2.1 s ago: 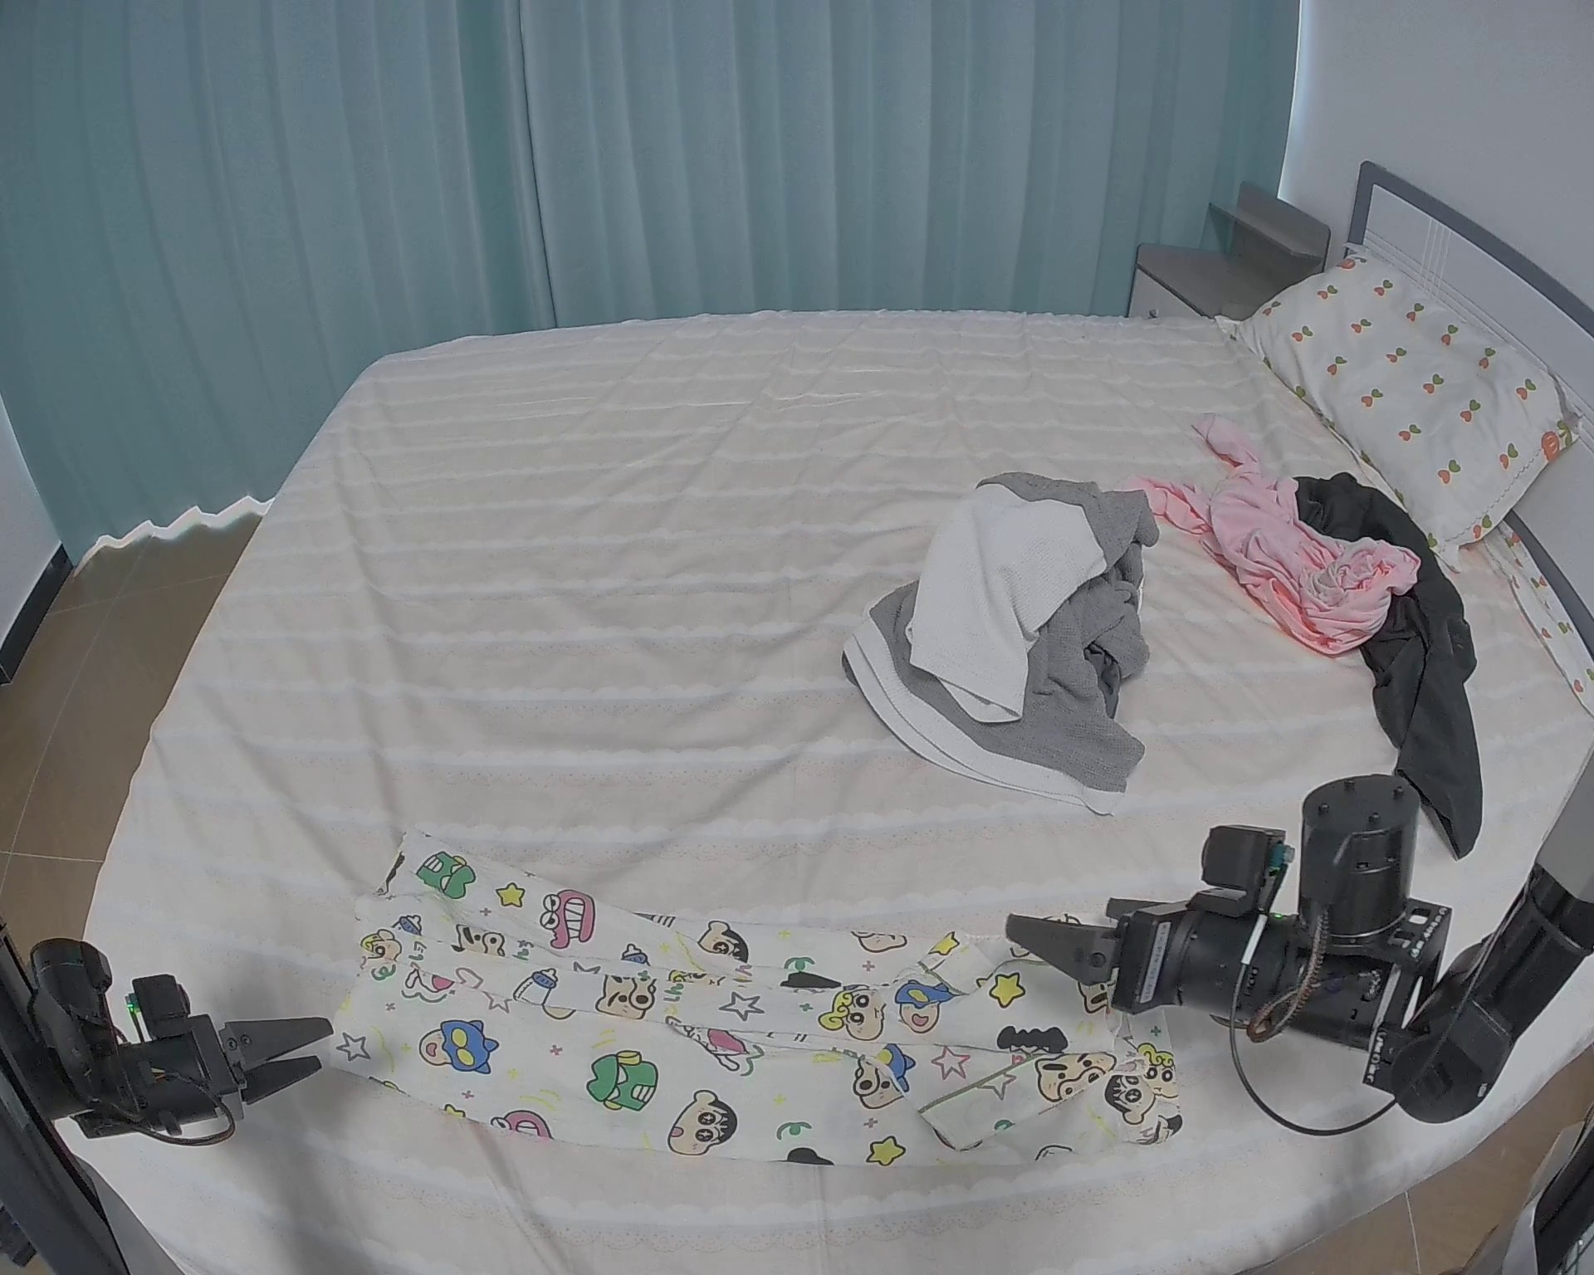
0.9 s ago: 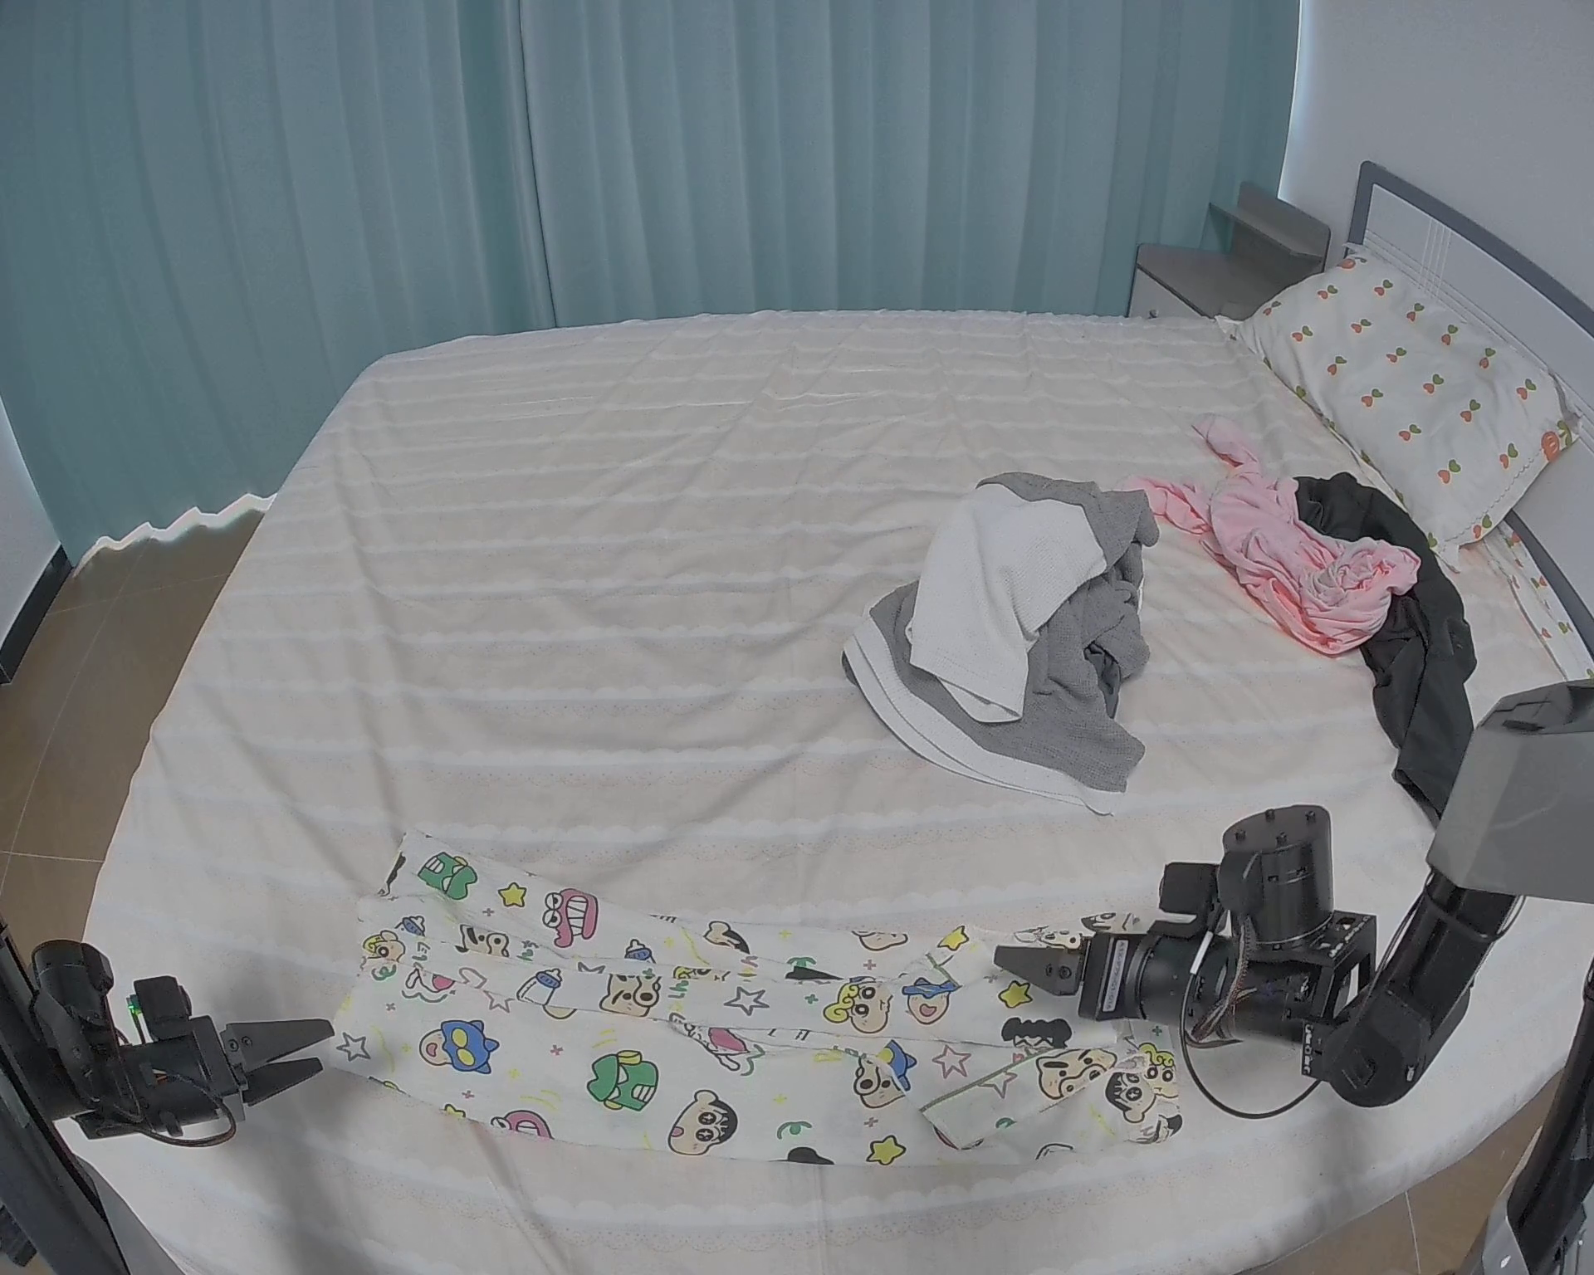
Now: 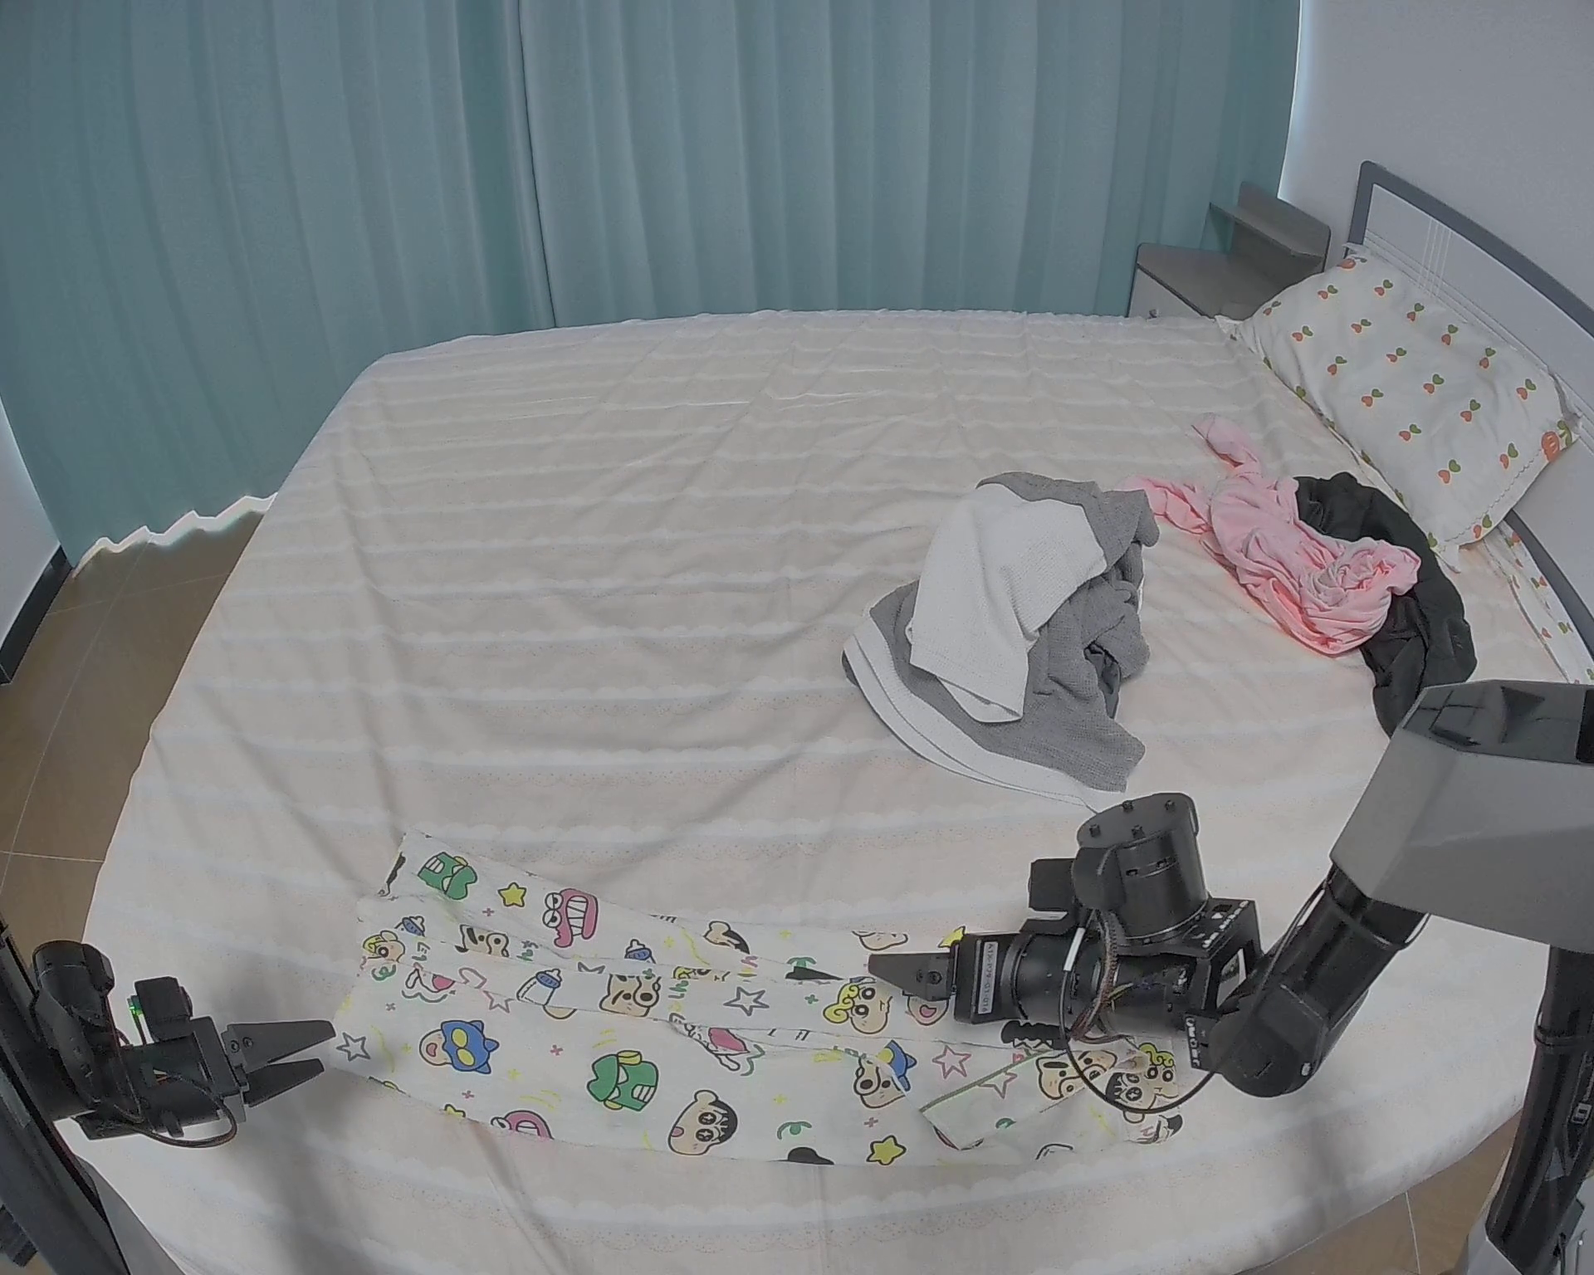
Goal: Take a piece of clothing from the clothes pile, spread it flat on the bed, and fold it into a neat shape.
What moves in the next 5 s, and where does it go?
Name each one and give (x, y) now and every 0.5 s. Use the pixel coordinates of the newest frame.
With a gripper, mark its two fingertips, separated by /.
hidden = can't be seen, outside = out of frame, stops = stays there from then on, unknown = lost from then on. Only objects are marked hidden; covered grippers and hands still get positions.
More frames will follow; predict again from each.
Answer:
white cartoon-print pants: (752, 1023) (752, 1023) (751, 999) (750, 974) stops
robot's right gripper: (875, 960)/(979, 955) (1021, 1037)/(1120, 1034) (1008, 1086)/(1102, 1120) (961, 993)/(1053, 1046) (981, 986)/(1071, 1041) (982, 978)/(1059, 1022) (1025, 1018)/(1029, 1020) (1022, 1048)/(1027, 1050) (1032, 991)/(1037, 992) (1046, 1023)/(1051, 1023) (995, 1091)/(1051, 1092)

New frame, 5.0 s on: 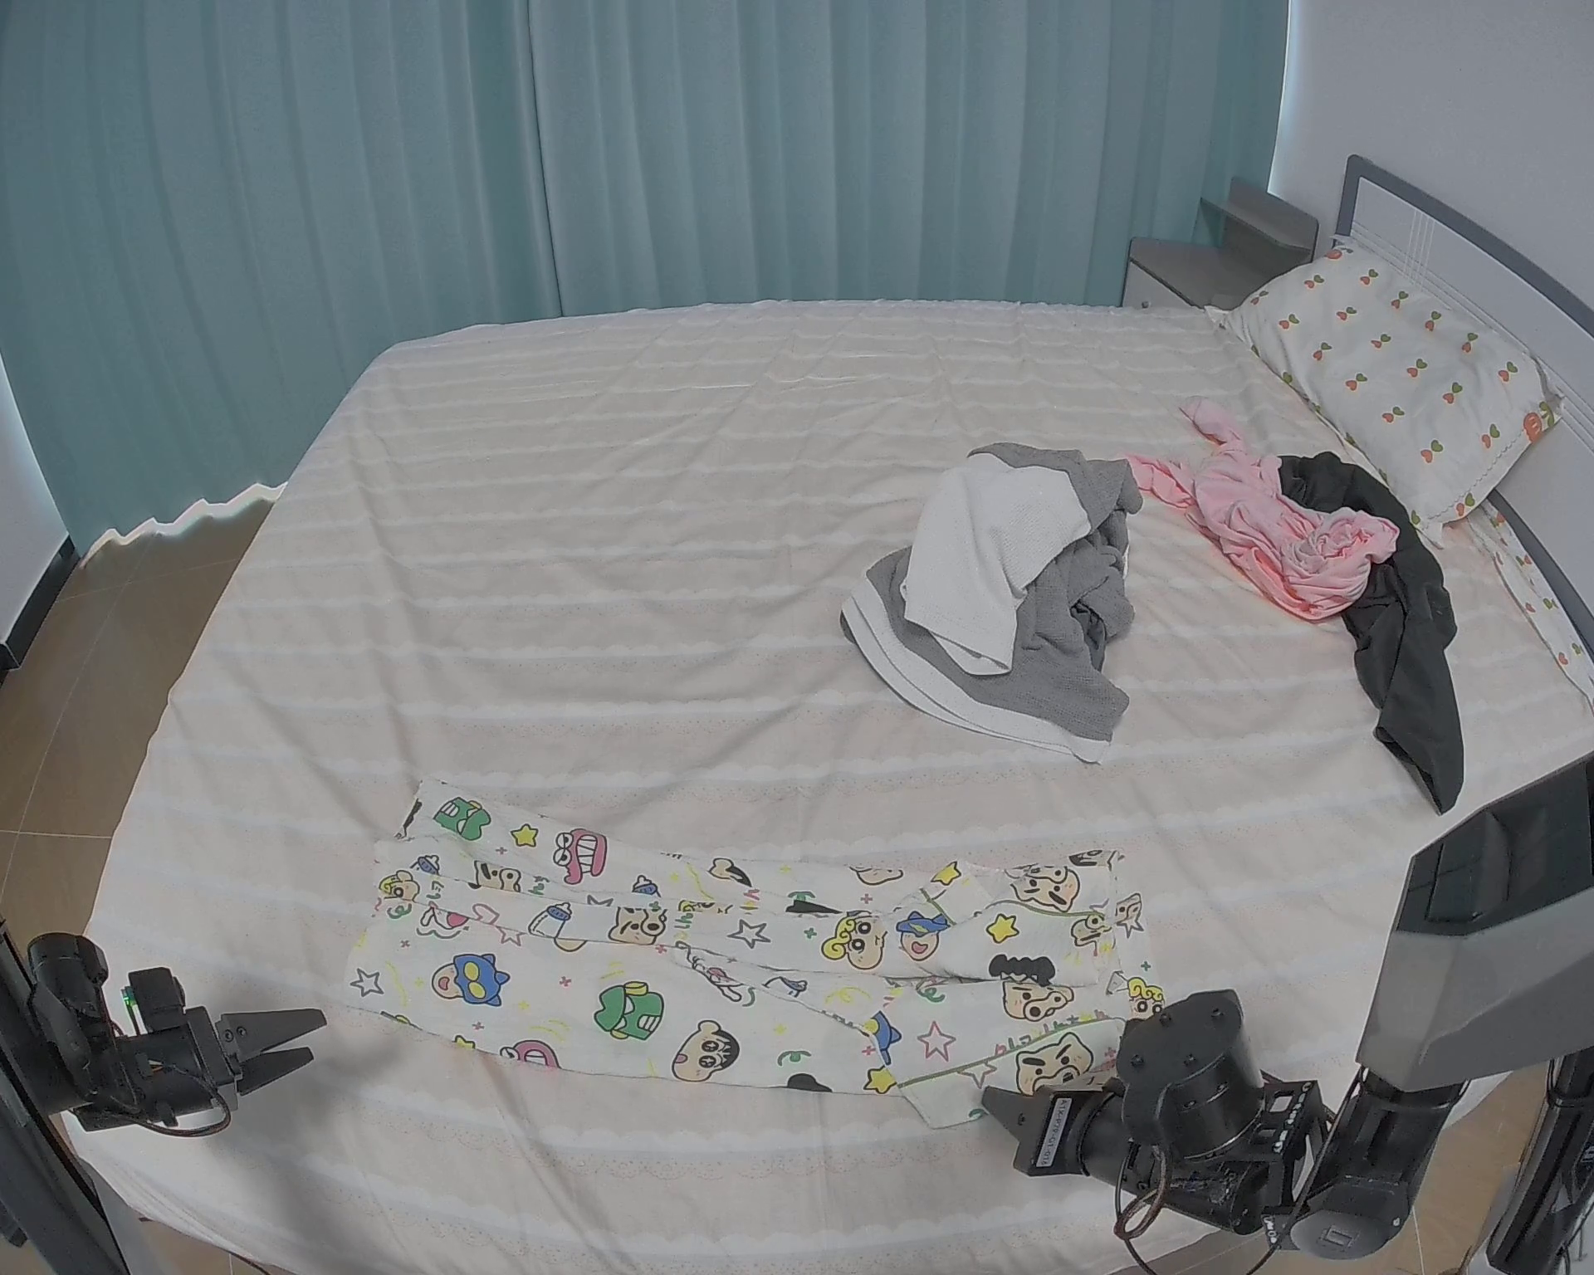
robot's right gripper: (995, 1091)/(1051, 1092) (1025, 1032)/(1130, 1050) (1078, 1015)/(1157, 1046) (1096, 1002)/(1110, 1008) (1127, 1036)/(1131, 1038) (1085, 1031)/(1153, 1059) (1114, 1034)/(1117, 1035) (1122, 1019)/(1126, 1020) (1114, 1071)/(1119, 1072) (1056, 1072)/(1152, 1080) (967, 999)/(1073, 1002)

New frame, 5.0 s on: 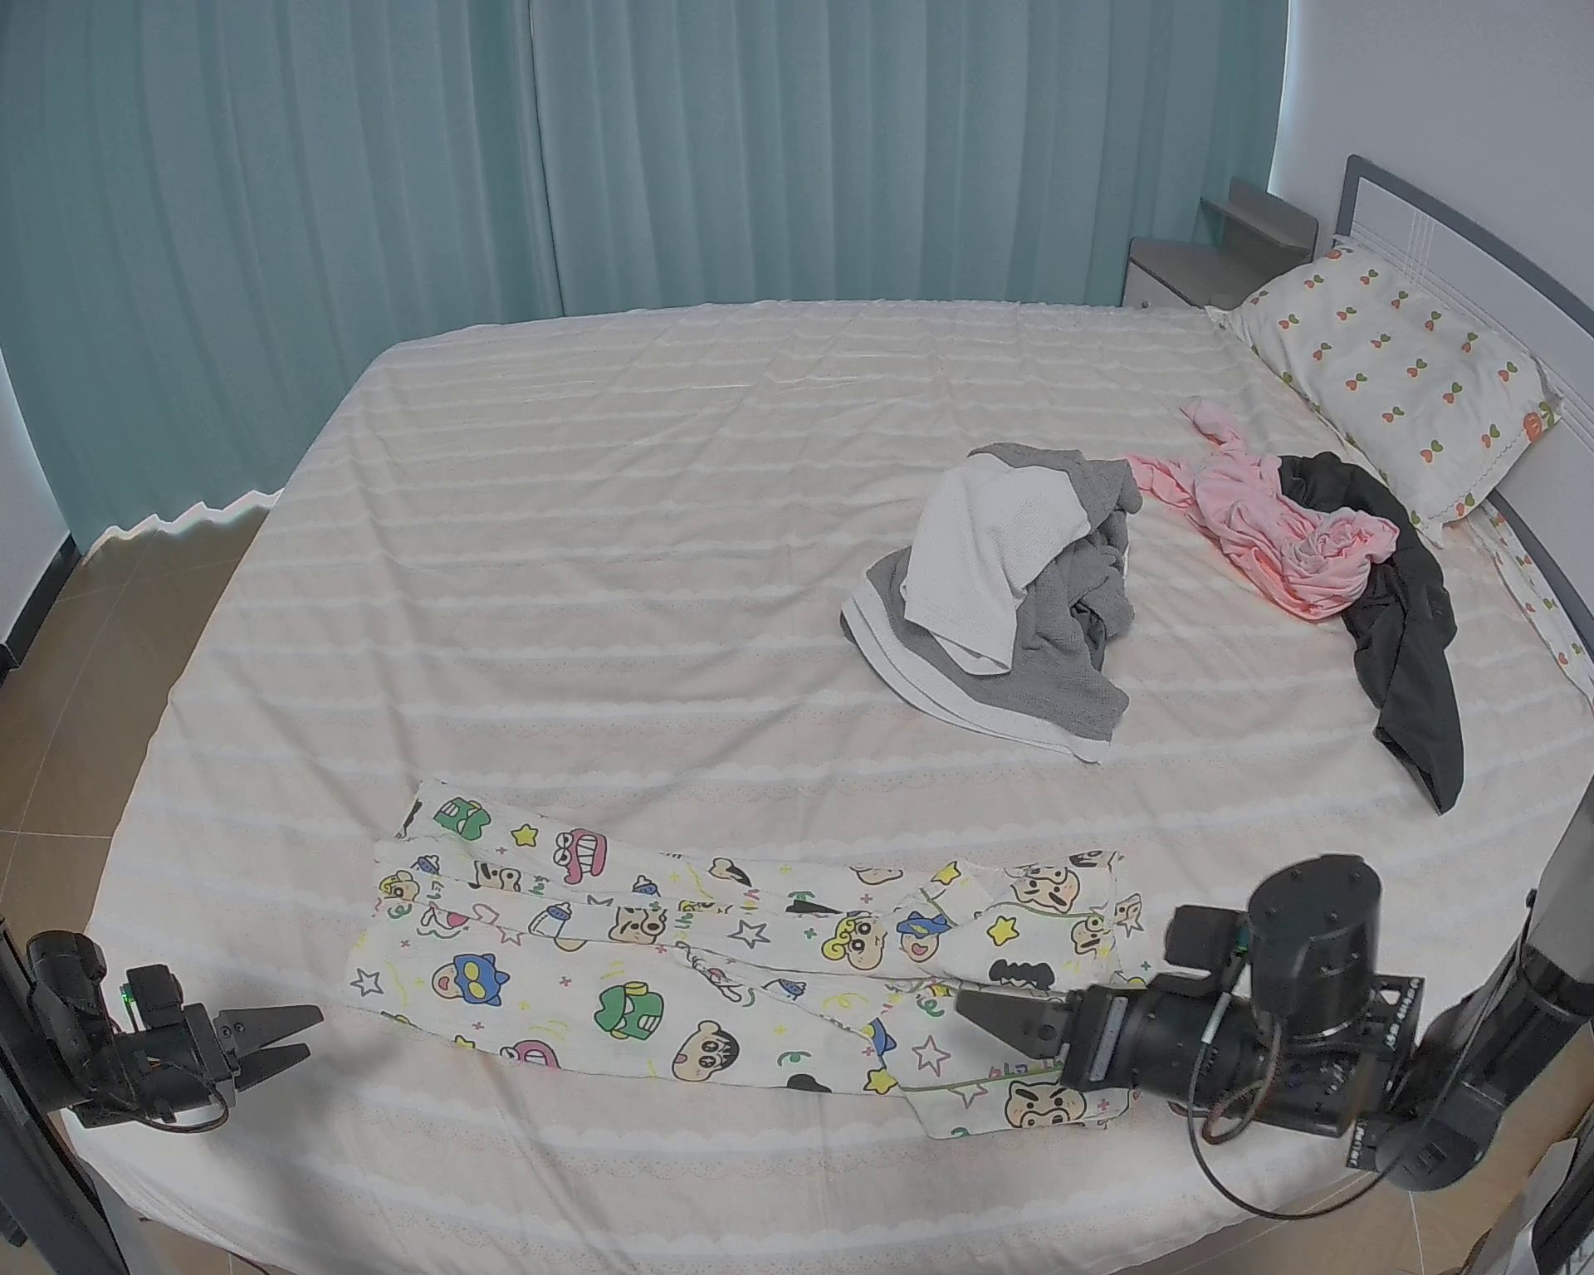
white cartoon-print pants: (760, 966) (760, 966) (760, 966) (760, 966) (760, 964) (760, 964) (760, 964) (760, 996) (760, 1006) stops
robot's left gripper: (306, 1048)/(318, 1013) (307, 1049)/(318, 1014) (308, 1049)/(319, 1014) (309, 1049)/(320, 1014) (309, 1051)/(320, 1016) (300, 1060)/(310, 1021) (290, 1061)/(299, 1020) (286, 1043)/(304, 1021) (262, 958)/(311, 935) (320, 865)/(389, 866) (368, 900)/(437, 906)
robot's right gripper: (967, 999)/(1073, 1002) (767, 977)/(893, 981) (720, 1006)/(848, 1006) (703, 1048)/(829, 1043) (751, 992)/(871, 998) (764, 968)/(887, 975) (1061, 948)/(1160, 964) (1242, 962)/(1321, 956) (1264, 958)/(1336, 951) (1262, 971)/(1336, 957) (1256, 986)/(1331, 967)

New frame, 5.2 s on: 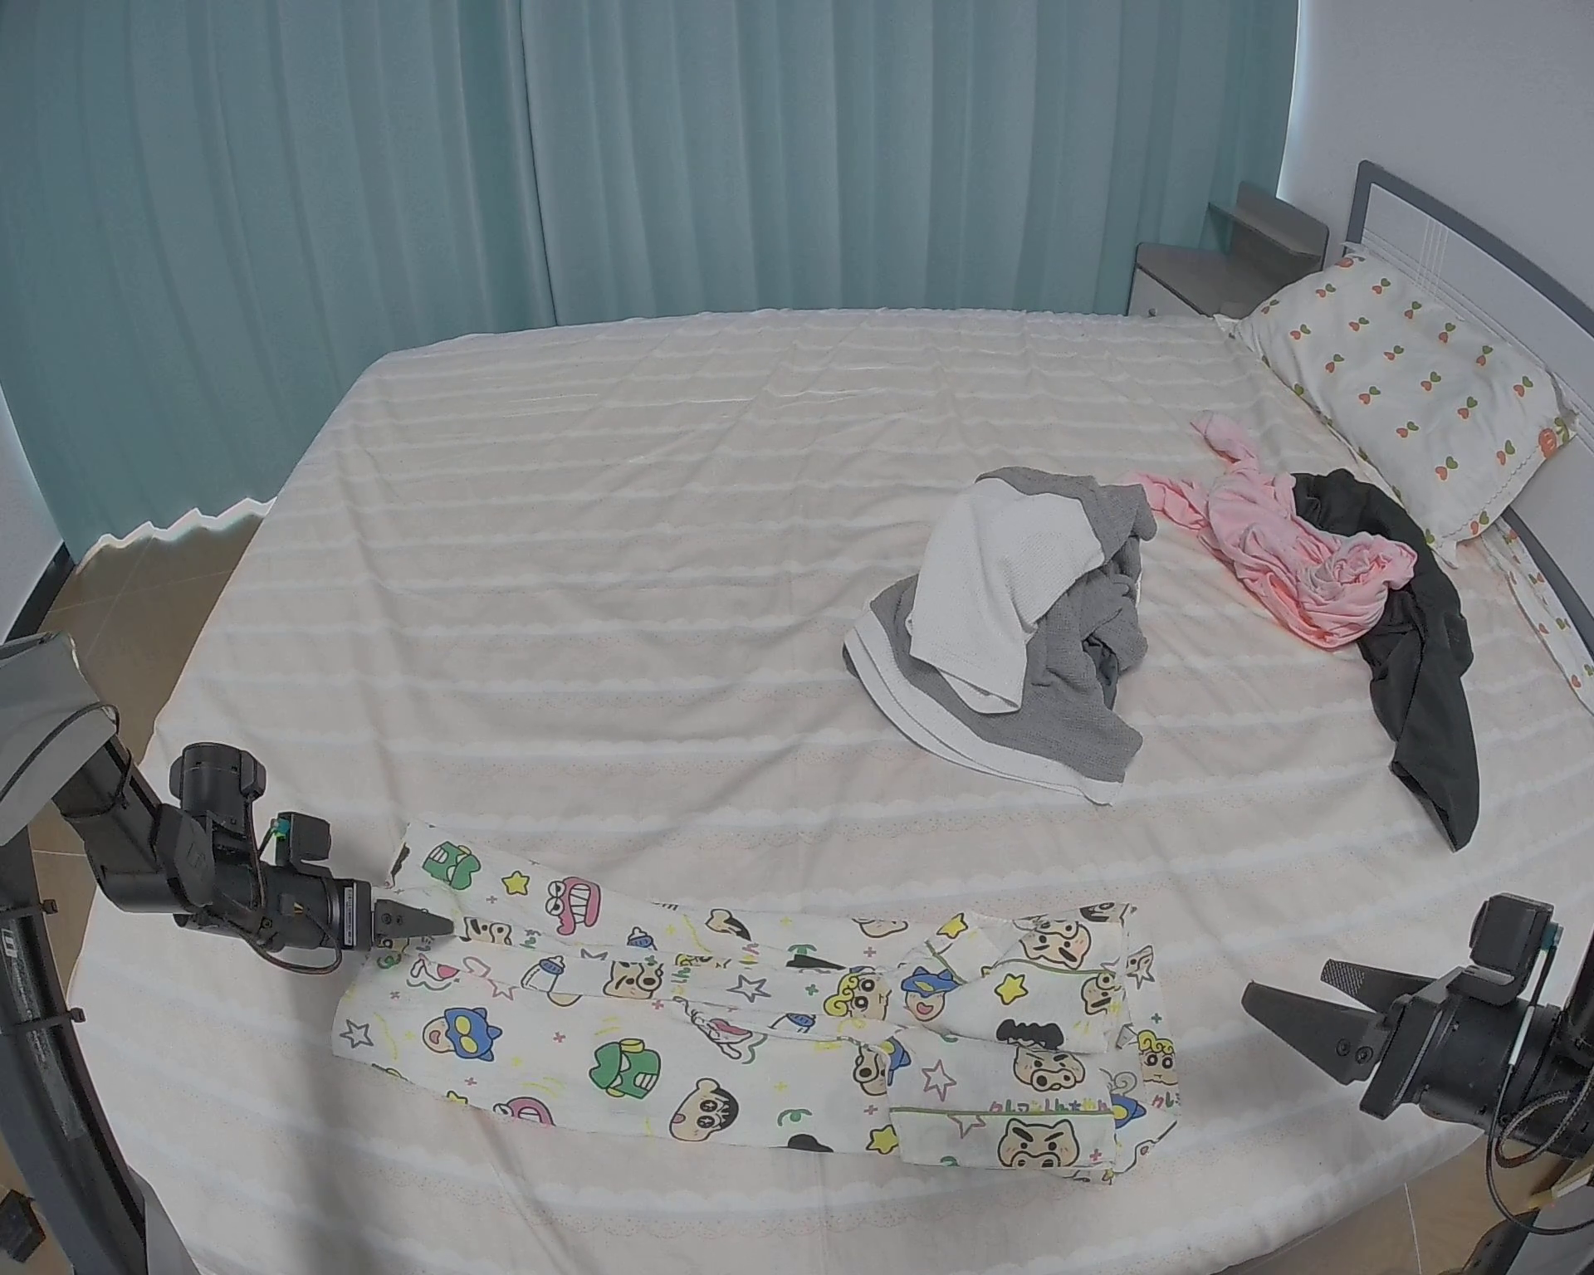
white cartoon-print pants: (760, 1016) (760, 1016) (737, 1019) (663, 1011) (555, 998) (510, 992) (563, 1001) (626, 1008) (640, 1007) stops
robot's left gripper: (379, 922)/(446, 926) (421, 949)/(433, 950) (402, 956)/(406, 955) (309, 916)/(313, 915) (181, 861)/(184, 859) (176, 829)/(178, 827) (375, 865)/(380, 865) (590, 893)/(598, 893) (716, 953)/(725, 953) (688, 959)/(820, 951) (585, 1003)/(715, 988)

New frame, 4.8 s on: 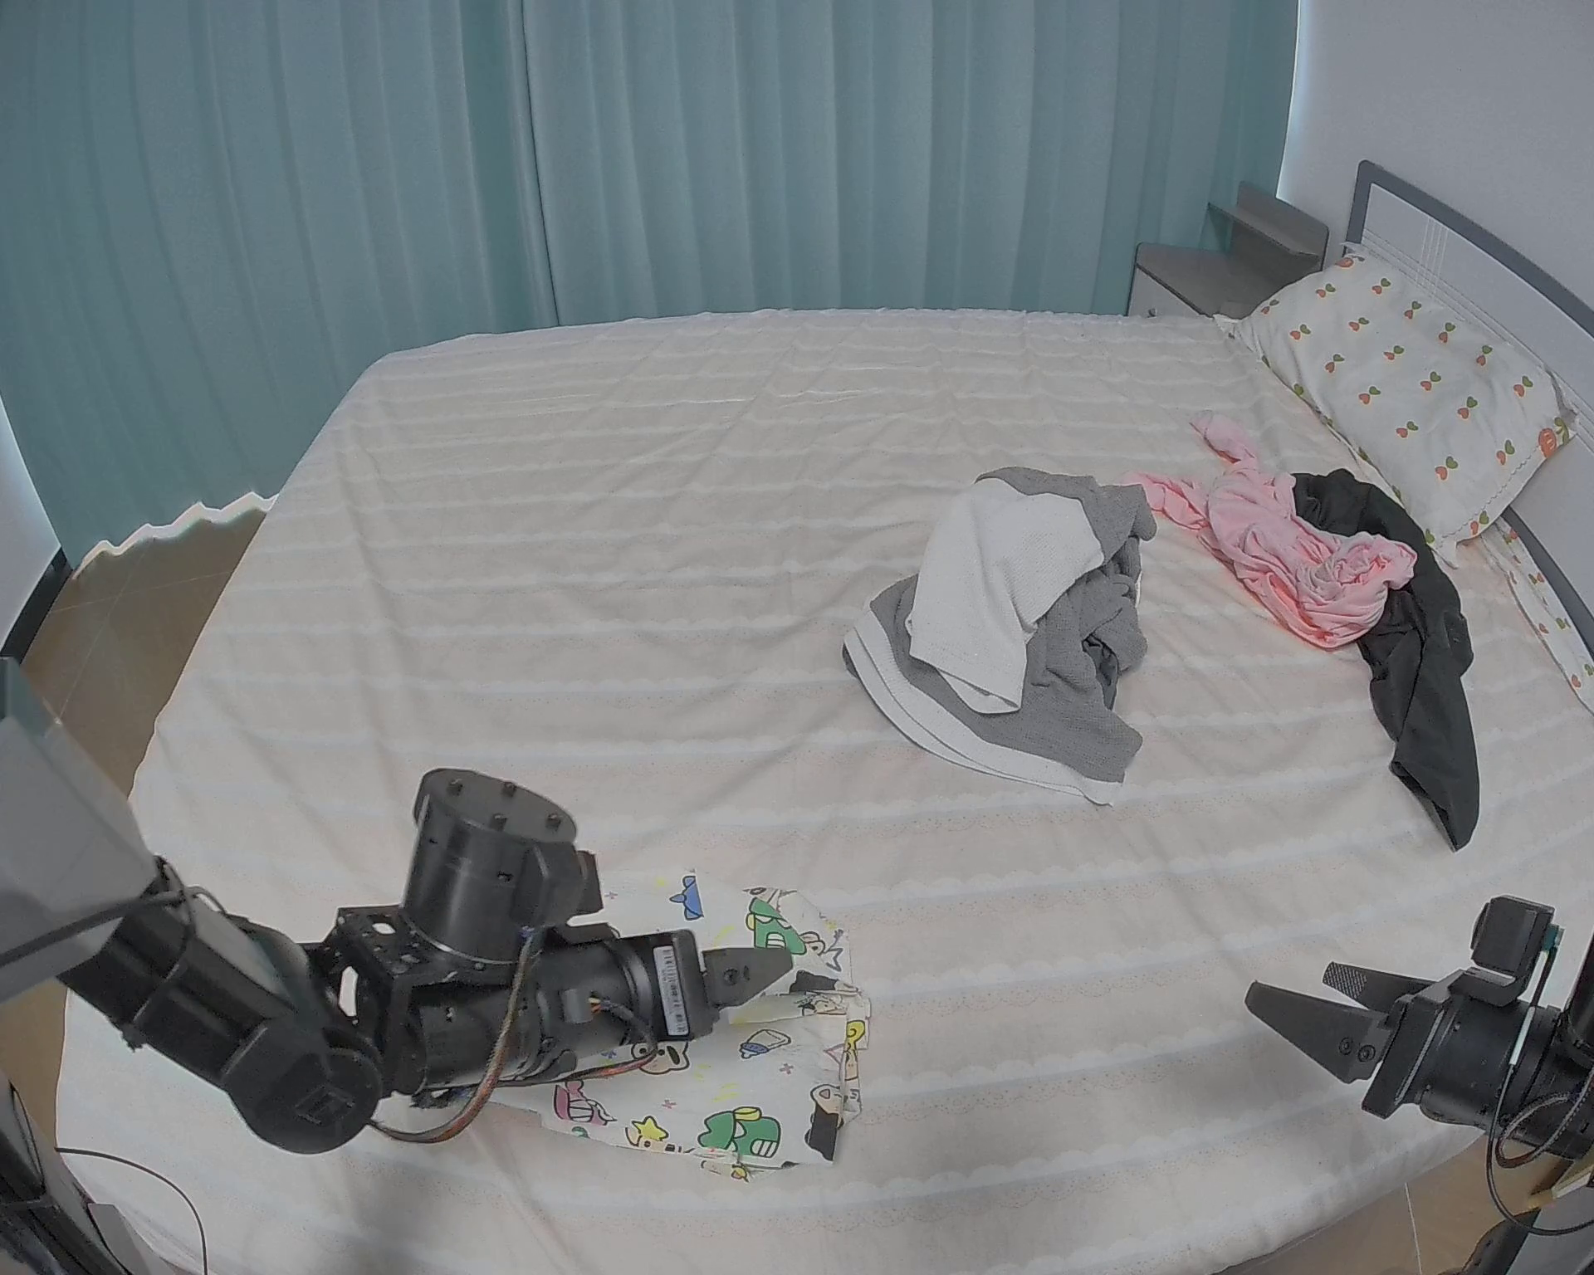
white cartoon-print pants: (650, 1011) (653, 996) (655, 961) (725, 958) (760, 973) stops
robot's left gripper: (648, 973)/(781, 958) (500, 1026)/(602, 993) (464, 1018)/(543, 966) (425, 988)/(487, 923) (416, 984)/(474, 916) (413, 986)/(471, 919) (411, 986)/(469, 917) (412, 987)/(471, 919) (452, 909)/(536, 885) (508, 937)/(595, 926) (563, 945)/(651, 926)
robot's right gripper: (1256, 992)/(1330, 974) (1246, 1015)/(1320, 991) (1202, 1050)/(1275, 1018) (968, 895)/(1090, 886) (848, 930)/(975, 895) (860, 915)/(980, 874) (940, 849)/(1058, 820) (951, 790)/(1066, 787) (920, 920)/(1029, 942) (893, 957)/(995, 989) (869, 962)/(970, 991)

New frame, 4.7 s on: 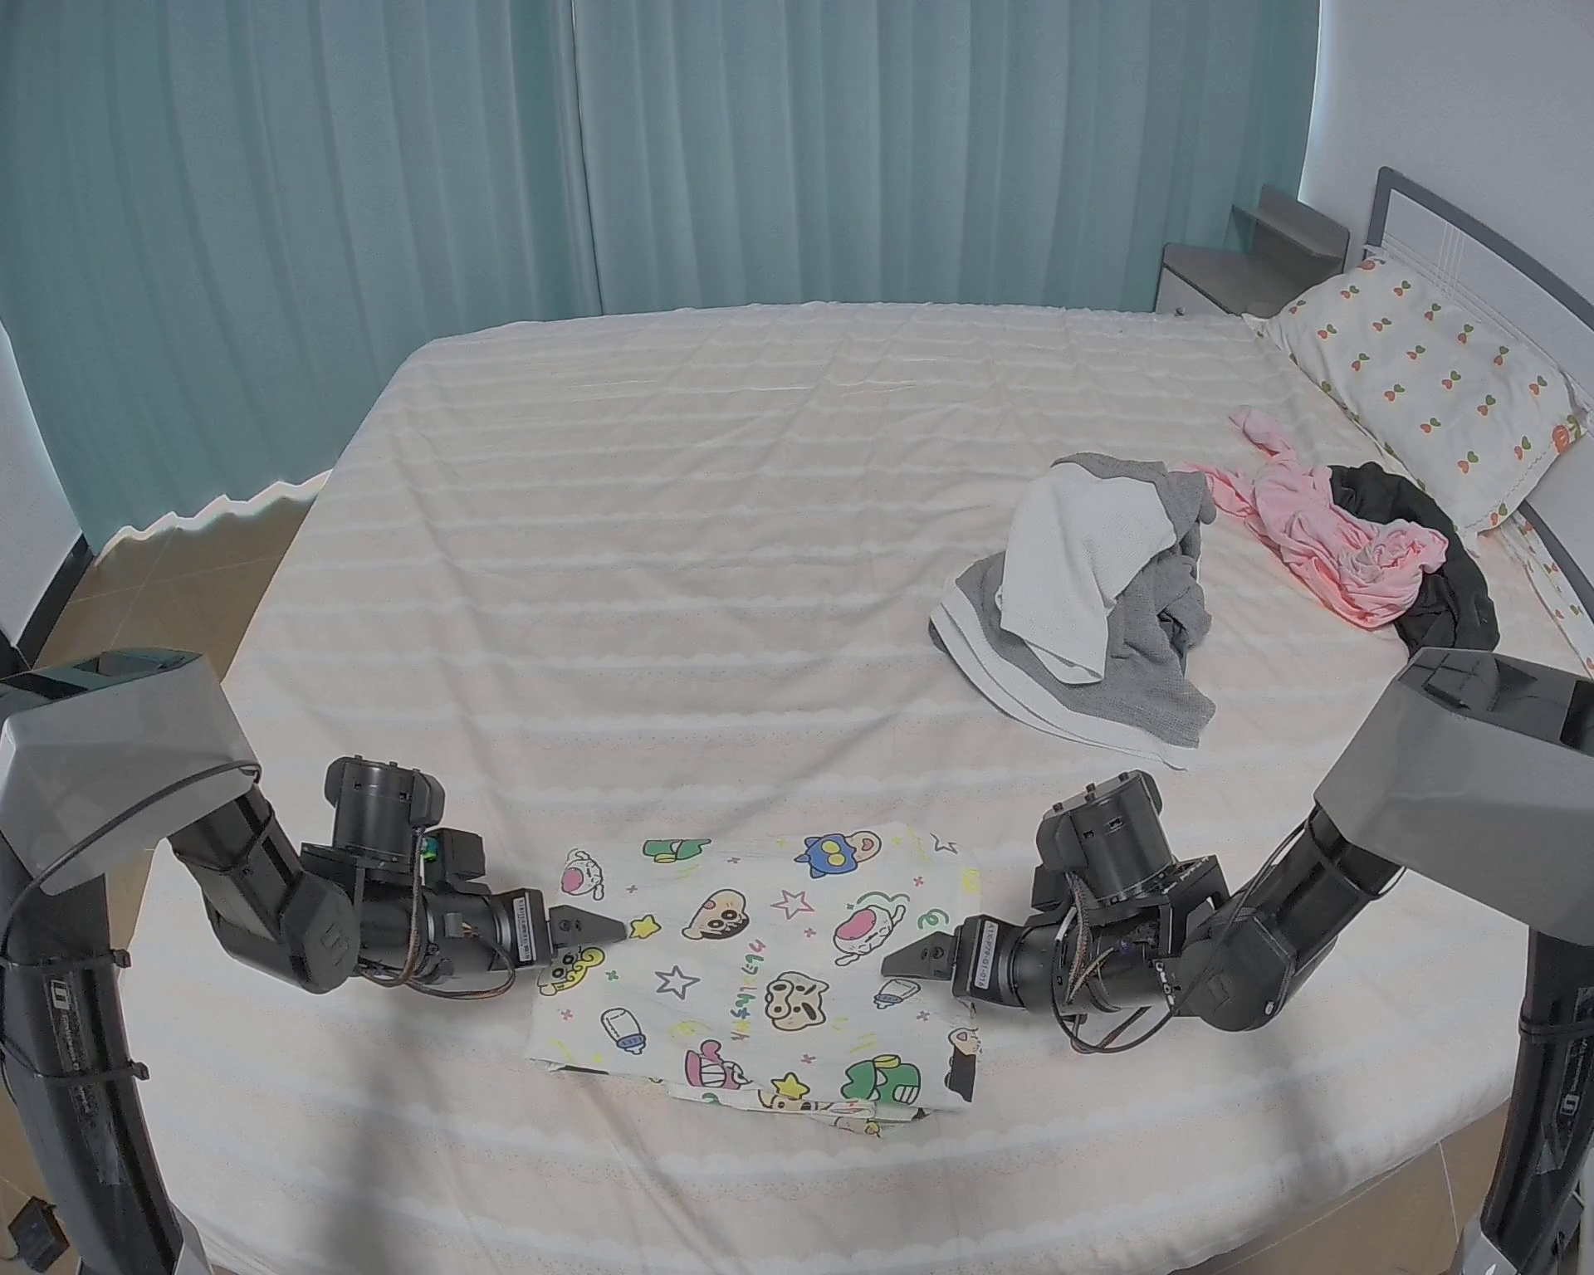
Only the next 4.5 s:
white cartoon-print pants: (767, 971) (767, 971) (765, 971) (760, 961) (785, 941) (836, 929) (887, 916) (890, 941) (879, 985) (869, 1009)
robot's left gripper: (532, 947)/(619, 932) (574, 952)/(663, 934) (616, 959)/(665, 946) (643, 923)/(652, 919) (676, 911)/(686, 908) (729, 911)/(740, 908) (776, 896)/(788, 892) (777, 925)/(789, 921) (746, 974)/(757, 970) (728, 1005)/(751, 998)
robot's right gripper: (889, 966)/(991, 996) (850, 964)/(952, 992) (829, 960)/(886, 975) (844, 946)/(852, 949) (857, 911)/(866, 915) (911, 875)/(920, 879) (962, 865)/(970, 870) (964, 880)/(972, 885) (963, 951)/(972, 954) (959, 990)/(968, 992)

